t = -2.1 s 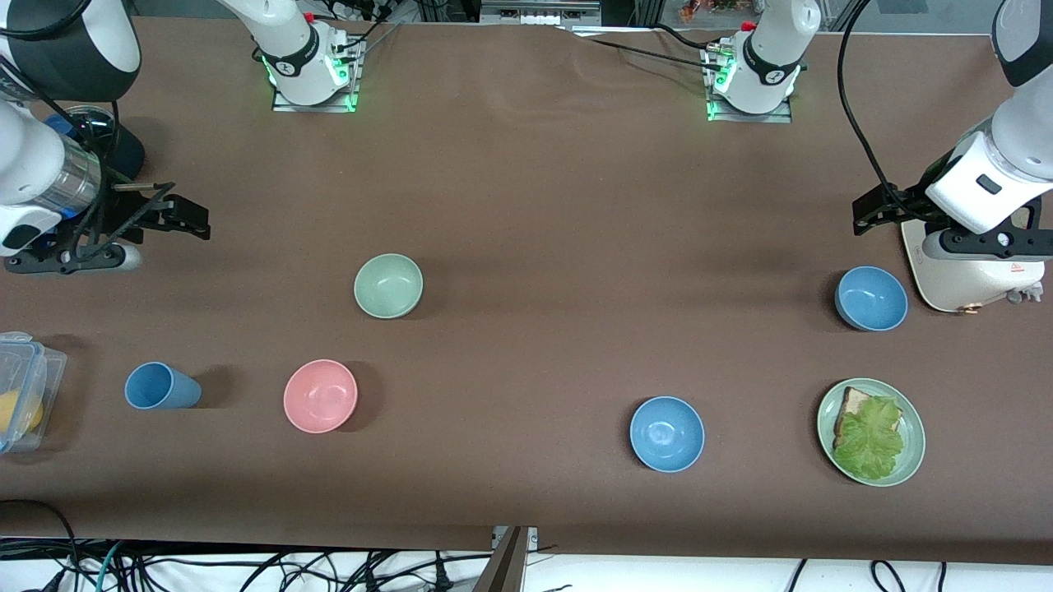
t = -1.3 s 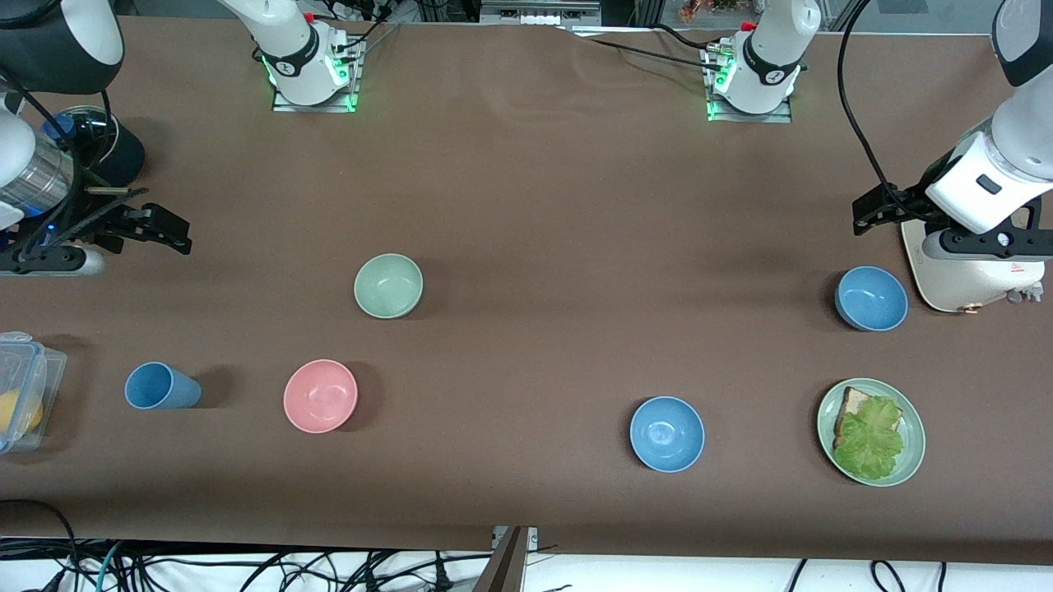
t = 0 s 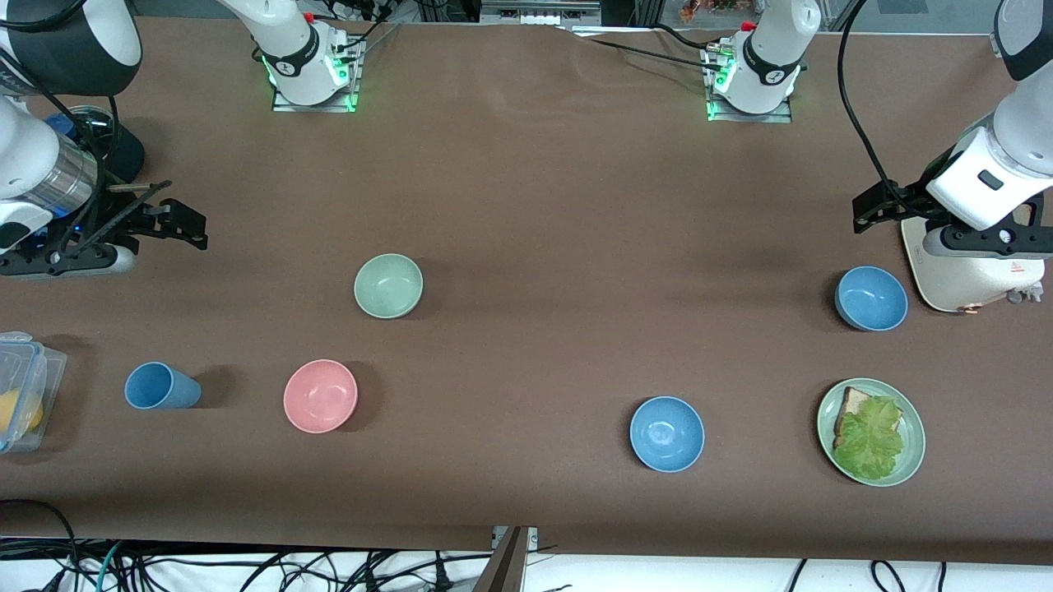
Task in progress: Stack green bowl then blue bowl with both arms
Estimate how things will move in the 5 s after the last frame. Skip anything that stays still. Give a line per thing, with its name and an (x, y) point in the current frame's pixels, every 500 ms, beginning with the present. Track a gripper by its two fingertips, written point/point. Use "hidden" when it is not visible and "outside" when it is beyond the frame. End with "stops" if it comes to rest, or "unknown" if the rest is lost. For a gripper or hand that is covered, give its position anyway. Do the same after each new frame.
green bowl: (388, 286) (388, 286) (388, 286) (388, 286) (388, 286) (388, 286) (388, 286) (404, 278) (496, 278) (569, 296) (566, 303)
robot's right gripper: (141, 248)/(203, 244) (145, 246)/(206, 238) (174, 249)/(232, 240) (220, 257)/(271, 247) (304, 276)/(349, 269) (324, 280)/(366, 274) (351, 280)/(373, 278) (373, 281)/(375, 281) (469, 277)/(471, 277) (535, 295)/(537, 295) (524, 303)/(542, 303)

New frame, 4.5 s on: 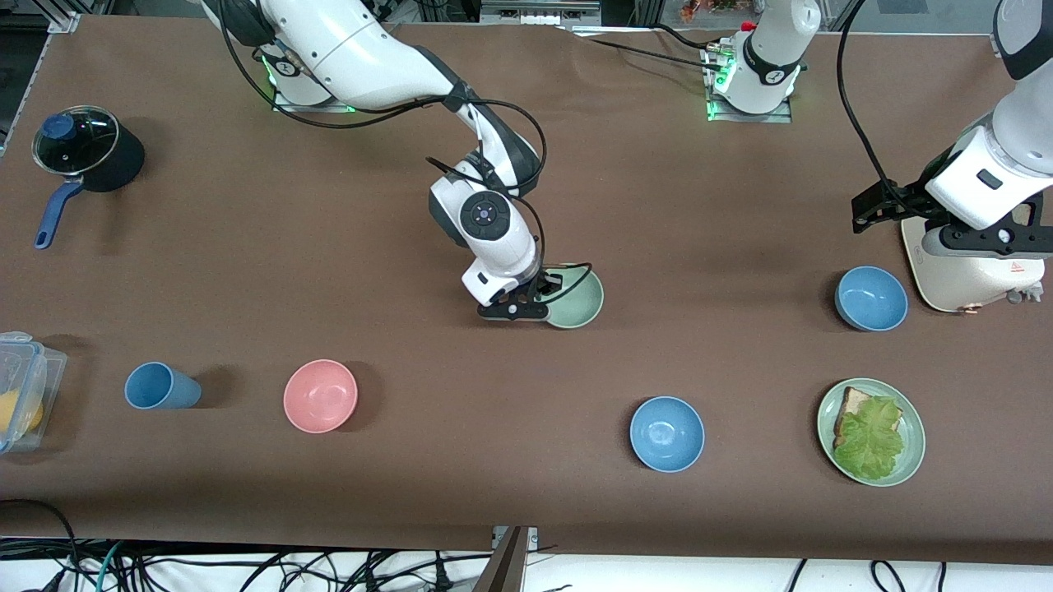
robot's left gripper: (857, 226)/(924, 228) (857, 226)/(923, 228) (856, 226)/(922, 228) (856, 225)/(922, 228) (854, 225)/(921, 227) (843, 221)/(908, 225) (884, 254)/(942, 260) (886, 276)/(935, 292) (892, 300)/(936, 321) (890, 309)/(910, 319) (897, 315)/(900, 316)
robot's right gripper: (536, 294)/(538, 294) (526, 303)/(542, 303) (415, 306)/(466, 312) (261, 240)/(317, 244) (181, 229)/(238, 229) (171, 231)/(231, 231) (160, 232)/(222, 233) (157, 230)/(219, 232) stops

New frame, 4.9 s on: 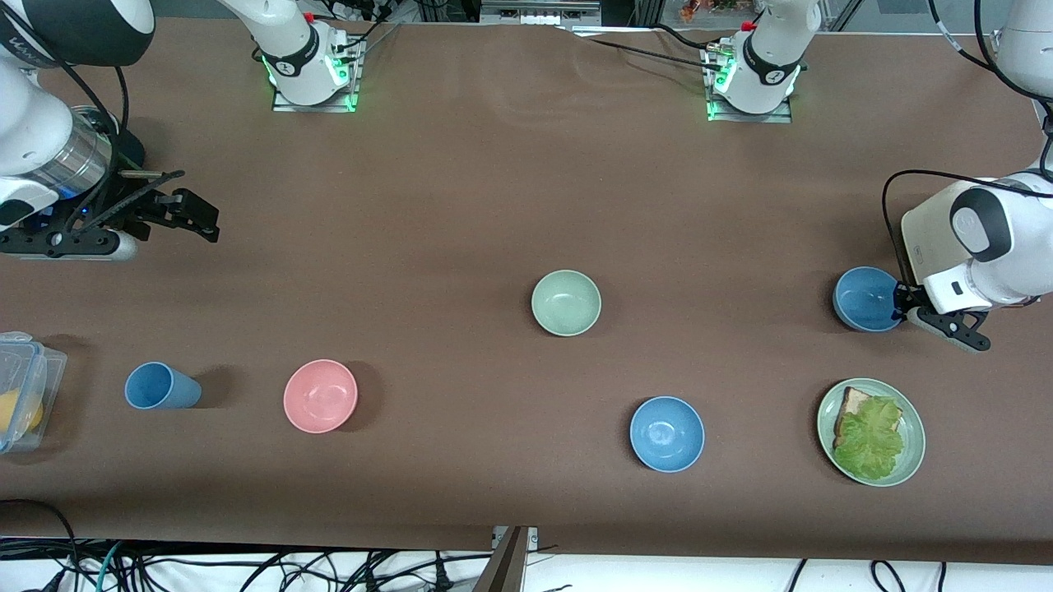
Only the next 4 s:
blue bowl: (869, 299) (846, 295) (782, 291) (631, 274) (569, 285) (566, 295) stops
robot's left gripper: (896, 316)/(898, 317) (899, 310)/(901, 311) (810, 310)/(813, 312) (658, 279)/(660, 280) (603, 288)/(605, 289) (601, 300)/(603, 301) (588, 304)/(609, 306) (635, 305)/(685, 306) (775, 274)/(834, 279)

